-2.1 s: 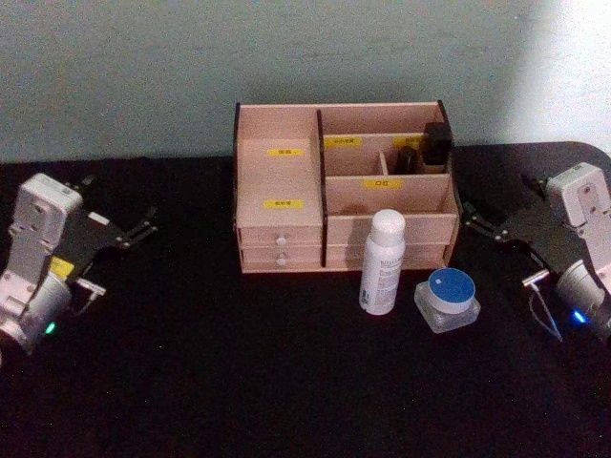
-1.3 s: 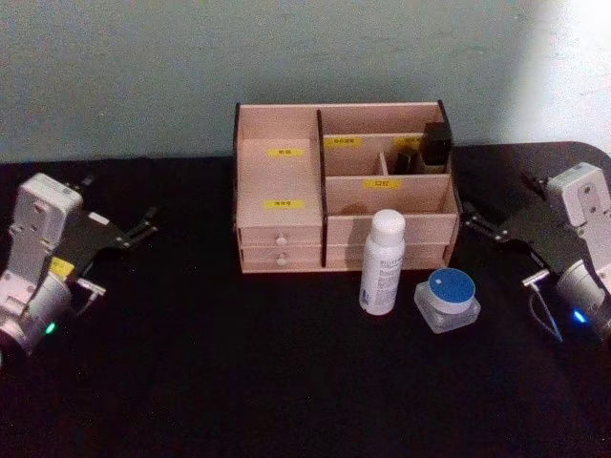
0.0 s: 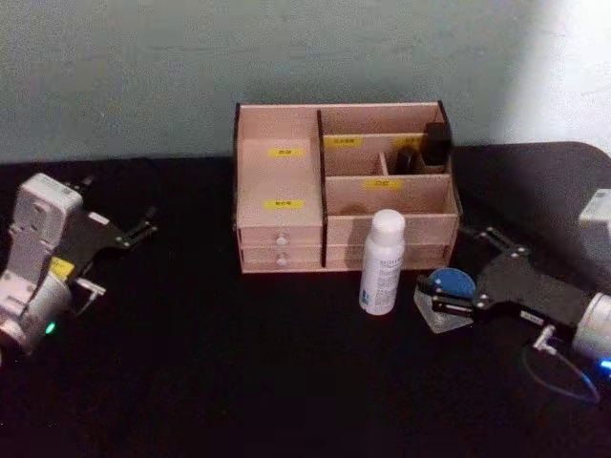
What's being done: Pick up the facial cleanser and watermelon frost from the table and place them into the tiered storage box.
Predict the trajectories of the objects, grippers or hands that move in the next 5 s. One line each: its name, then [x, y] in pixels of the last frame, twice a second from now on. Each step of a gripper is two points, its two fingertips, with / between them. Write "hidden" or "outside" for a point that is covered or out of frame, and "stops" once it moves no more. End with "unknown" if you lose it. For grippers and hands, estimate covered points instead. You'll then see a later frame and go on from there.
white cleanser bottle: [382, 264] [382, 264] [382, 264] [382, 264] [382, 264] [382, 264] [381, 265] [381, 260] [381, 215] [380, 141] [376, 116]
robot's right gripper: [423, 277]/[462, 230] [398, 290]/[433, 243] [383, 289]/[416, 244] [372, 281]/[404, 238] [371, 276]/[403, 235] [372, 274]/[401, 236] [377, 267]/[396, 242] [377, 267]/[396, 242] [376, 231]/[394, 207] [380, 128]/[402, 109] [370, 114]/[393, 95]

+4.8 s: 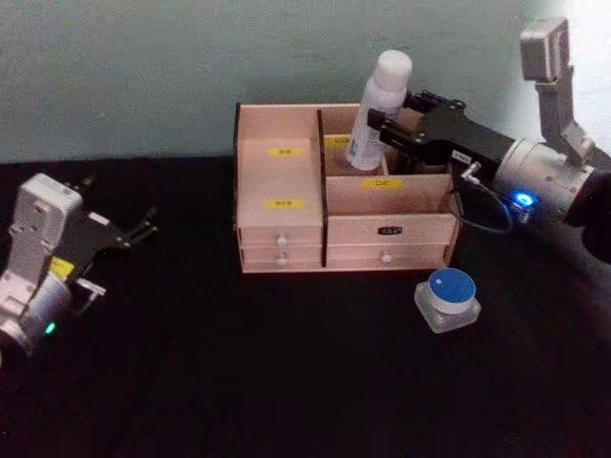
white cleanser bottle: [378, 112] [373, 123] [368, 134] [366, 141] [365, 146] stops
robot's right gripper: [375, 112]/[398, 93] [367, 118]/[390, 100] [363, 134]/[385, 116] [361, 148]/[383, 131] [359, 149]/[385, 128] [354, 153]/[391, 123] [381, 140]/[422, 109] [441, 190]/[482, 158] [448, 266]/[484, 230] [442, 293]/[477, 255] [438, 302]/[472, 266]

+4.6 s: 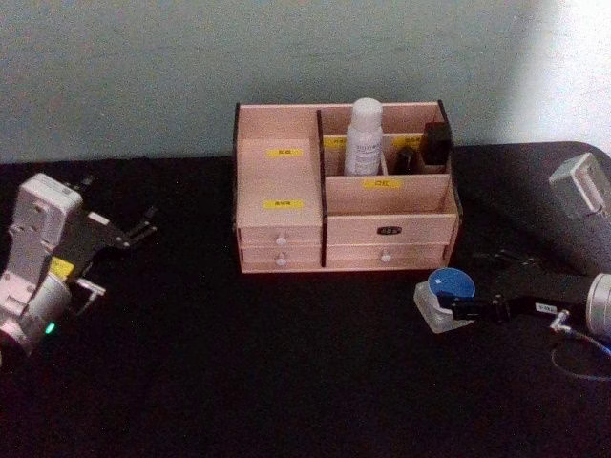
clear jar with blue lid: [448, 301] [448, 301] [448, 301] [448, 301] [448, 301] [448, 301] [444, 302] [435, 290] [426, 278] [396, 255] [353, 221]
robot's right gripper: [442, 295]/[477, 258] [437, 304]/[470, 267] [435, 307]/[468, 271] [436, 308]/[469, 273] [436, 308]/[469, 272] [438, 305]/[467, 274] [440, 302]/[464, 277] [440, 302]/[464, 277] [434, 287]/[456, 260] [399, 256]/[418, 225] [355, 223]/[373, 191]

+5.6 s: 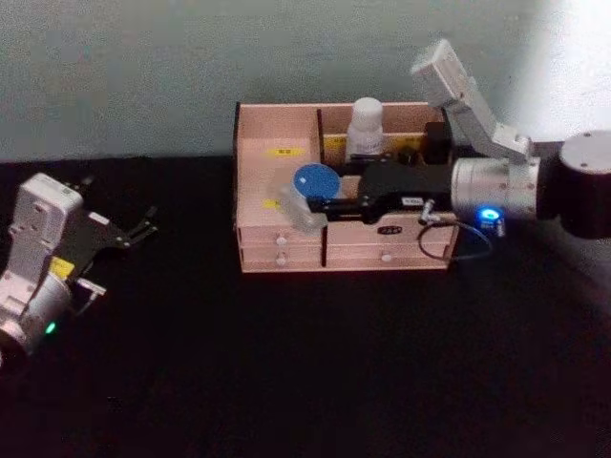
clear jar with blue lid: [309, 198] [287, 184] [277, 173] [274, 168] [275, 169] stops
robot's right gripper: [310, 198]/[327, 167] [284, 188]/[302, 158] [273, 170]/[292, 142] [270, 167]/[290, 141] [271, 168]/[292, 143] [271, 167]/[292, 143] [268, 173]/[297, 138] [277, 157]/[308, 120] [348, 188]/[383, 149] [495, 146]/[554, 122] [520, 185]/[581, 160]

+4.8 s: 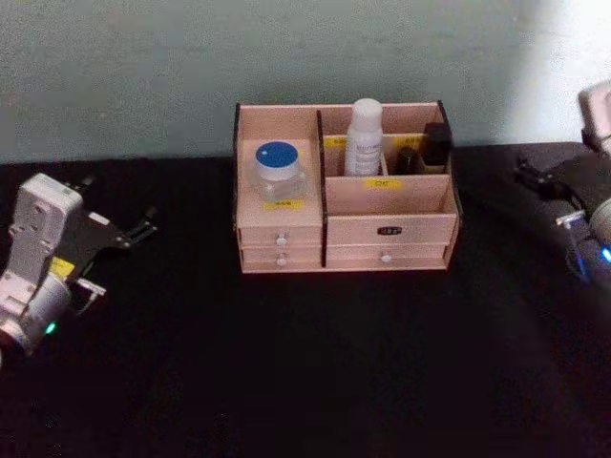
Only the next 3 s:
robot's right gripper: [524, 158]/[587, 133] [519, 200]/[578, 176] stops

